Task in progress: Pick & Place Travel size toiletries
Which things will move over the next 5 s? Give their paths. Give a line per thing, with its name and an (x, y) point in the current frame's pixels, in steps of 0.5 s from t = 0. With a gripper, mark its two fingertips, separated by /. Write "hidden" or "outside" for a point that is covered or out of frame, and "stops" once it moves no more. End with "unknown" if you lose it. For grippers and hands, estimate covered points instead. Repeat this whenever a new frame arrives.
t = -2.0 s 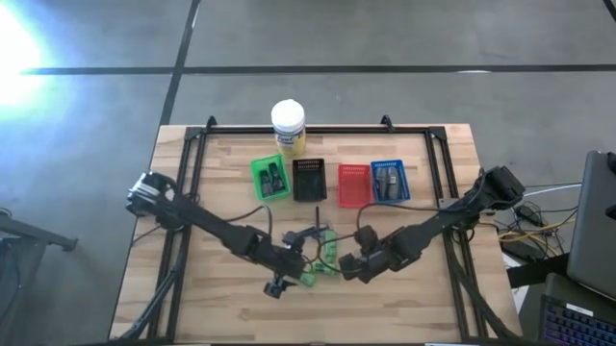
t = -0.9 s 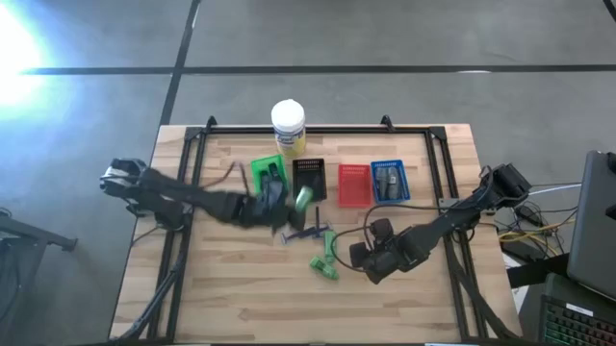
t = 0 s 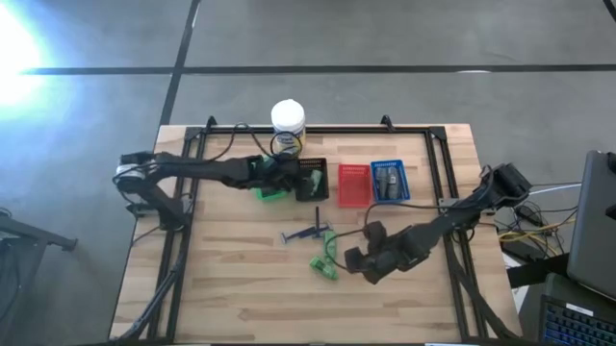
small green bottle: (324, 268) hidden hidden hidden hidden hidden hidden hidden hidden hidden (305, 183)
robot's left gripper: (304, 180)/(314, 183) (274, 218)/(274, 234) (257, 213)/(258, 229) (252, 212)/(253, 228) (248, 201)/(250, 216) (249, 194)/(252, 210) (248, 189)/(253, 204) stops
robot's right gripper: (351, 255)/(368, 250) (328, 272)/(341, 258) (321, 282)/(331, 265) (318, 280)/(325, 270) (304, 234)/(312, 230) (303, 180)/(313, 179) (300, 195)/(314, 189) (302, 187)/(312, 183) (308, 202)/(311, 200) (309, 195)/(309, 195) (321, 231)/(328, 228)

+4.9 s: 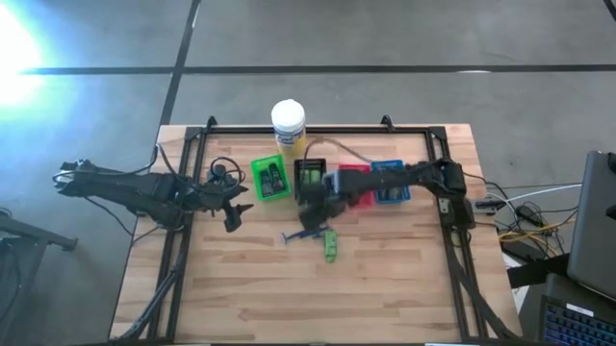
small green bottle: (330, 246) (330, 246) (332, 246) (321, 219) (311, 183) stops
robot's right gripper: (321, 218)/(326, 216) (322, 249)/(339, 244) (327, 254)/(338, 251) (313, 229)/(320, 228) (305, 186)/(314, 186) (304, 199)/(318, 190) (298, 233)/(300, 220) (315, 223)/(321, 216) (308, 222)/(317, 220) (312, 218)/(320, 217) (313, 222)/(320, 221)

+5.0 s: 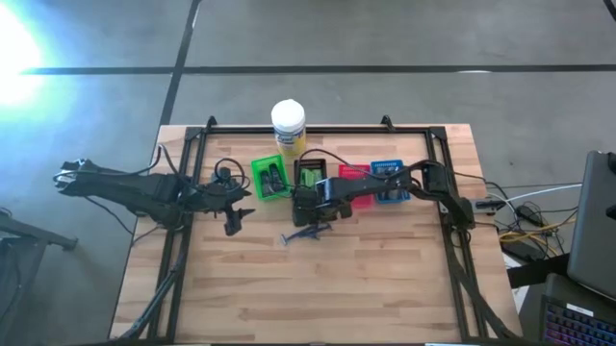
blue disposable razor: (316, 224) (321, 222) (335, 206) (348, 191) (357, 184) (359, 190) stops
blue disposable razor: (315, 232) (315, 232) (315, 232) (315, 232) (315, 232) (315, 232) (315, 232) (315, 232) (315, 232) (316, 235) (321, 248)
robot's left gripper: (251, 194)/(255, 209) (252, 193)/(255, 208) (253, 192)/(257, 207) (255, 191)/(258, 206) (257, 191)/(261, 206) (274, 193)/(279, 206) (291, 207)/(294, 221) (293, 222)/(295, 236) (295, 229)/(297, 242) (296, 235)/(296, 239) (289, 223)/(289, 224)
robot's right gripper: (313, 222)/(320, 221) (318, 222)/(320, 222) (313, 216)/(314, 216) (347, 181)/(348, 181) (353, 183)/(355, 183) (355, 186)/(362, 185) (350, 179)/(357, 176) (356, 177)/(363, 174) (361, 176)/(371, 171) (365, 174)/(372, 170) (364, 179)/(368, 176)

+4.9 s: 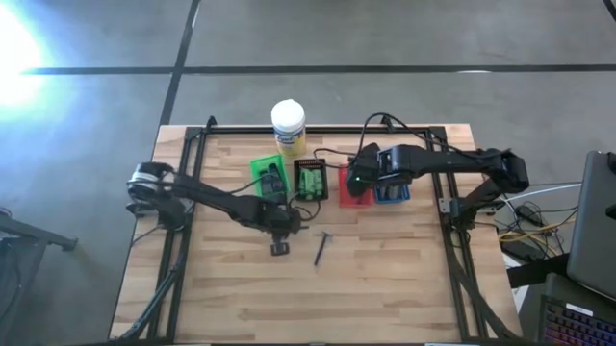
blue disposable razor: (293, 228) (303, 208) (307, 196) (313, 199) (315, 198) (315, 198) hidden hidden hidden hidden (348, 189)
robot's left gripper: (291, 228)/(292, 230) (290, 203)/(290, 205) (299, 195)/(299, 197) (307, 196)/(307, 197) (308, 195)/(308, 196) (308, 194)/(308, 196) (309, 186)/(310, 195) (294, 179)/(295, 192) (287, 178)/(287, 191) (280, 183)/(279, 196) (269, 180)/(267, 193)
robot's right gripper: (367, 174)/(372, 172) (337, 194)/(338, 191) (329, 202)/(331, 191) (321, 203)/(322, 187) (321, 200)/(322, 190) (321, 197)/(321, 196) (330, 190)/(331, 190) (356, 186)/(357, 185) (352, 188)/(360, 187) (338, 212)/(353, 208) (315, 244)/(330, 244)

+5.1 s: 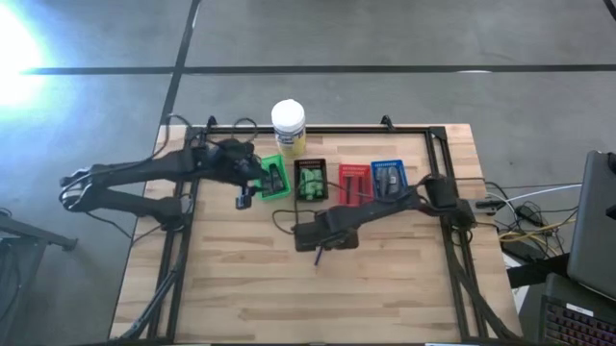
blue disposable razor: (321, 248) (321, 249) (337, 233) (348, 211) (356, 189) stops
robot's left gripper: (268, 175)/(268, 188) (262, 168)/(263, 182) (262, 168)/(262, 182) (262, 167)/(263, 181) (261, 165)/(263, 178) (262, 163)/(265, 176) (263, 158)/(265, 171) (265, 154)/(268, 166) (273, 152)/(276, 164) (270, 145)/(274, 157) (270, 148)/(274, 159)
robot's right gripper: (316, 247)/(330, 247) (318, 254)/(325, 254) (331, 245)/(332, 245) (361, 192)/(362, 192) (358, 187)/(360, 187) (351, 186)/(362, 185) (334, 169)/(346, 164) (331, 179)/(336, 172) (368, 190)/(364, 179) (389, 196)/(381, 182) (379, 201)/(376, 190)

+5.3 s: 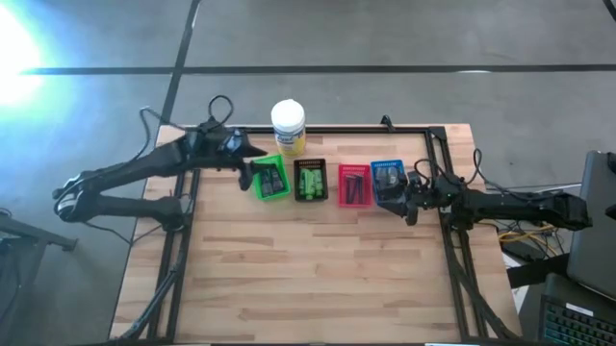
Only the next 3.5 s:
robot's left gripper: (266, 151)/(270, 162) (241, 182)/(240, 196) (230, 193)/(227, 208) stops
robot's right gripper: (377, 203)/(375, 193) (377, 203)/(375, 194) (377, 203)/(375, 195) (377, 204)/(375, 194) (378, 206)/(375, 194) (397, 211)/(391, 189) (397, 226)/(390, 205) (395, 225)/(389, 207)

